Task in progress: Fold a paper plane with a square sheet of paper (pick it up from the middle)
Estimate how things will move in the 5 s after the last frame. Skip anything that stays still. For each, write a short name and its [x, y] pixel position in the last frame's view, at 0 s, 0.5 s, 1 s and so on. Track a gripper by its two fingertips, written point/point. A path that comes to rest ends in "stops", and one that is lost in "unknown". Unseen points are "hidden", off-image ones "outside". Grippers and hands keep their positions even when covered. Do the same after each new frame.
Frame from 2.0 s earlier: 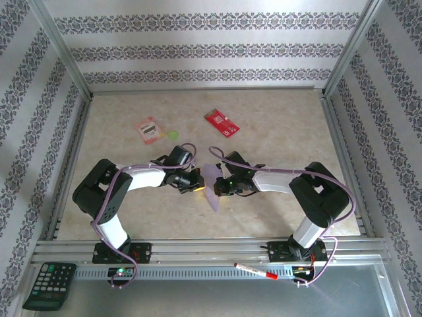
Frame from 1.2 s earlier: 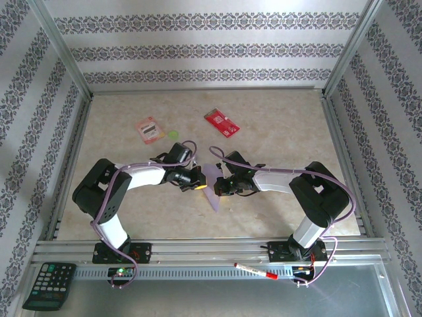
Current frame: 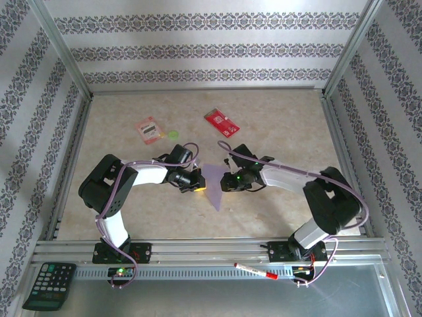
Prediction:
robot's left gripper: [205, 188]/[205, 188] [205, 188]/[205, 188] [205, 188]/[205, 188] [205, 188]/[205, 188] [205, 188]/[205, 188] [205, 188]/[205, 188] [205, 188]/[205, 188] [205, 188]/[205, 188] [204, 188]/[205, 187] [211, 193]/[211, 193] [211, 198]/[211, 198]
robot's right gripper: [223, 188]/[227, 188] [208, 203]/[209, 202] [210, 206]/[210, 206] [212, 209]/[212, 209] [215, 209]/[215, 209] [210, 205]/[210, 205] [218, 213]/[218, 213] [211, 205]/[211, 205] stops

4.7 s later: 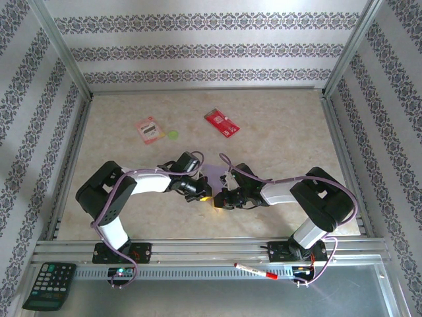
robot's left gripper: [212, 197]/[212, 197] [210, 196]/[210, 196] [204, 186]/[204, 186] [210, 194]/[210, 194] [210, 195]/[211, 195] [211, 192]/[211, 192] [205, 189]/[205, 189] [203, 187]/[203, 186] [208, 188]/[208, 188] [206, 183]/[207, 183] [198, 179]/[202, 176]
robot's right gripper: [214, 206]/[214, 206] [214, 206]/[214, 206] [214, 206]/[214, 206] [213, 197]/[213, 197] [214, 200]/[214, 200] [215, 201]/[215, 201] [216, 201]/[216, 201] [217, 202]/[217, 202] [217, 202]/[217, 202] [217, 203]/[217, 203] [224, 210]/[224, 210]

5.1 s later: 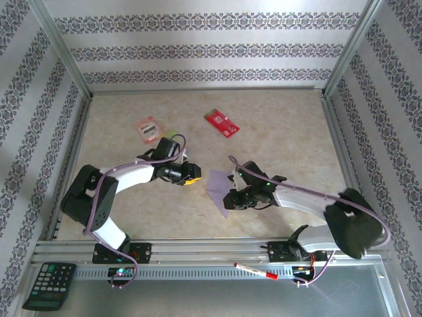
robot's left gripper: [197, 180]/[202, 177] [203, 193]/[210, 191] [207, 192]/[214, 189] [210, 190]/[214, 189] [211, 189]/[211, 188] [210, 190]/[210, 190] stops
robot's right gripper: [224, 207]/[226, 207] [230, 197]/[231, 197] [231, 198]/[232, 198] [232, 198]/[232, 198] [230, 195]/[234, 195] [218, 200]/[227, 198] [214, 206]/[224, 203] [216, 204]/[223, 201] [219, 204]/[225, 201] [220, 203]/[224, 201] [222, 201]/[222, 201]

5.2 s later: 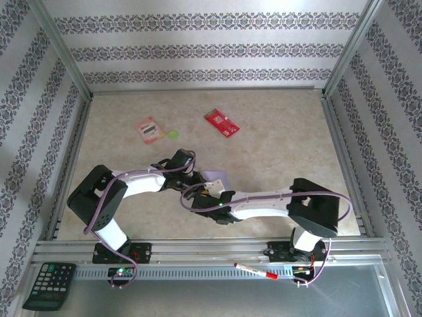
robot's left gripper: [208, 193]/[210, 192] [198, 181]/[203, 177] [196, 191]/[201, 188] [199, 189]/[207, 183] [202, 178]/[211, 173] [209, 181]/[211, 180] [210, 180]/[210, 180] [209, 182]/[209, 182] [205, 181]/[209, 179] [195, 178]/[201, 175] [202, 189]/[209, 187]
robot's right gripper: [223, 201]/[223, 201] [223, 203]/[223, 203] [220, 206]/[220, 206] [223, 206]/[223, 206] [224, 207]/[224, 207] [225, 207]/[225, 207] [225, 207]/[225, 207] [225, 209]/[225, 209] [226, 211]/[226, 211] [227, 210]/[227, 210] [227, 207]/[227, 207]

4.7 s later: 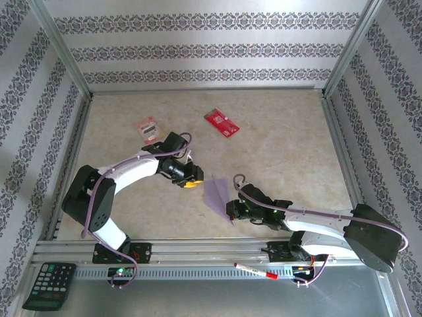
robot's left gripper: [197, 184]/[203, 182] [206, 191]/[213, 188] [212, 193]/[218, 191] [214, 197]/[219, 196] [213, 197]/[218, 196] [210, 202]/[215, 200] [211, 201]/[215, 200] [209, 203]/[213, 202] [212, 200]/[215, 199] [223, 195]/[223, 195] [224, 195]/[225, 194]

